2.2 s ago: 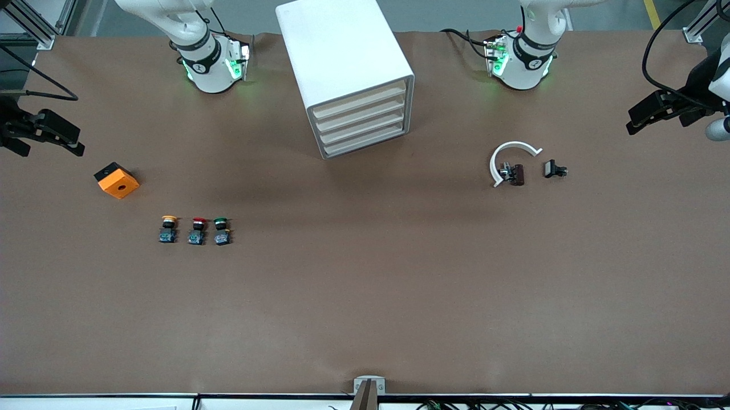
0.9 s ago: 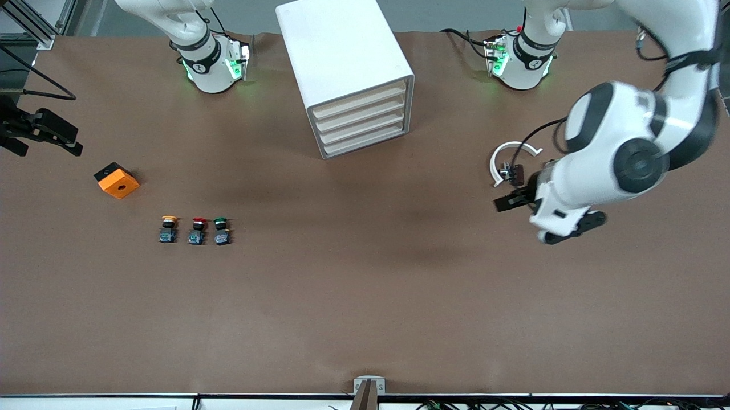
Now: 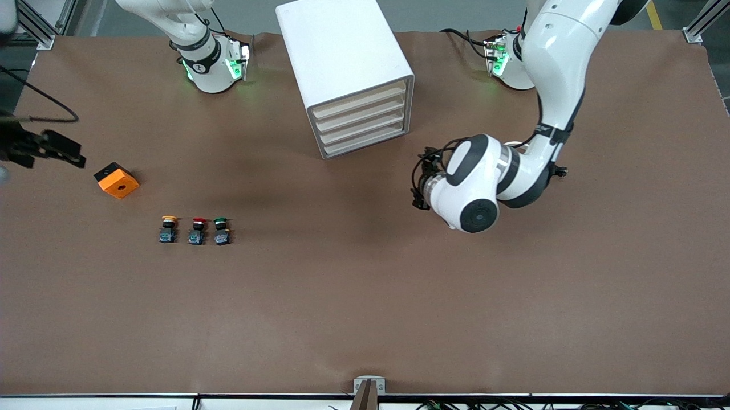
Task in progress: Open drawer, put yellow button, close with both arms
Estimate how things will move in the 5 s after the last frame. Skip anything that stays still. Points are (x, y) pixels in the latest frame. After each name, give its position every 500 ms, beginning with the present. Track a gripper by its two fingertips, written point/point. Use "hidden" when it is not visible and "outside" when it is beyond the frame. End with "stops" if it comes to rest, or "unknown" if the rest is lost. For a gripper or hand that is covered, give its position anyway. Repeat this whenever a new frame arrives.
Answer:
yellow push button: (168, 229) (168, 229) (168, 229) (168, 229) (168, 229) (168, 229) (168, 229) (161, 234) (159, 225) (206, 191) (289, 155)
white drawer: (348, 64) (348, 64) (348, 64) (348, 64) (348, 64) (354, 81) (361, 104) (366, 117) stops
robot's left gripper: (414, 187)/(420, 155) (387, 161)/(387, 132) (370, 131)/(367, 111) (363, 115)/(359, 99) (358, 102)/(357, 98) (368, 125)/(367, 121) (374, 146)/(373, 142) (375, 154)/(374, 149) (389, 188)/(387, 163) (448, 233)/(452, 199) (478, 238)/(488, 202)
robot's right gripper: (35, 164)/(83, 164) (101, 213)/(139, 212) (125, 216)/(159, 215) (136, 217)/(167, 217) (141, 221)/(172, 221) (148, 230)/(177, 230) (151, 232)/(178, 232) (156, 237)/(169, 237) (142, 234)/(157, 235) (178, 198)/(194, 204) (281, 154)/(294, 164)

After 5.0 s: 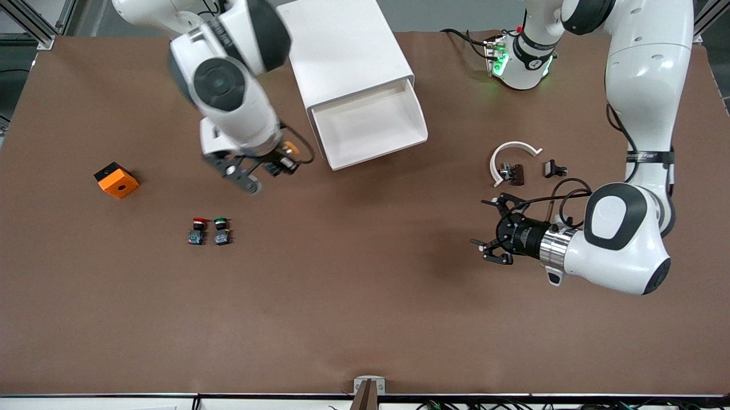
yellow push button: (283, 157) (346, 137) (372, 133) (377, 134) (378, 133) (379, 131) (379, 131) hidden hidden hidden (363, 95)
white drawer: (367, 118) (367, 118) (367, 118) (367, 118) (367, 118) (367, 118) (367, 117) (359, 97) (353, 79) (350, 70) (348, 64)
robot's left gripper: (474, 238)/(484, 202) (508, 239)/(527, 207) (513, 235)/(541, 210) (489, 233)/(520, 213) (463, 218)/(496, 204) (426, 201)/(459, 192) (387, 176)/(420, 168) (368, 138)/(400, 129) (357, 120)/(388, 110) (354, 118)/(385, 108) (406, 184)/(436, 166)
robot's right gripper: (273, 158)/(286, 168) (335, 136)/(346, 147) (362, 133)/(373, 143) (371, 132)/(381, 143) (370, 129)/(382, 140) (343, 120)/(367, 146) (231, 115)/(266, 137) (112, 141)/(154, 148) (71, 153)/(114, 152) (63, 148)/(107, 147) (62, 149)/(106, 147)

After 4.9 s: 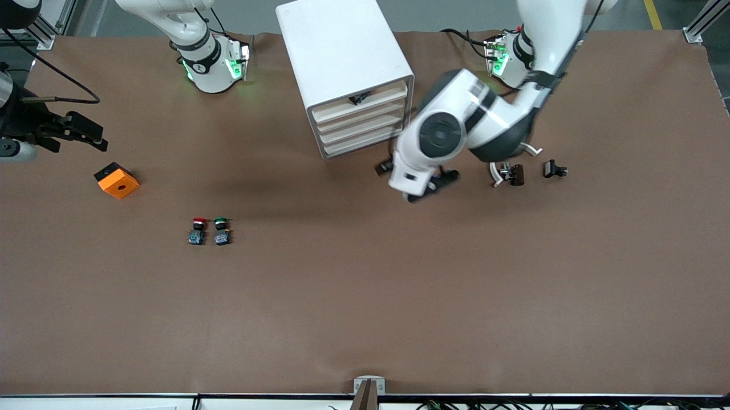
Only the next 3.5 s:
robot's left gripper: (385, 166)/(415, 150) (479, 223)/(510, 204) (571, 224)/(603, 204) (628, 174)/(674, 167) (626, 151)/(675, 148) (621, 136)/(671, 133) (622, 137)/(672, 133) (623, 144)/(672, 141)

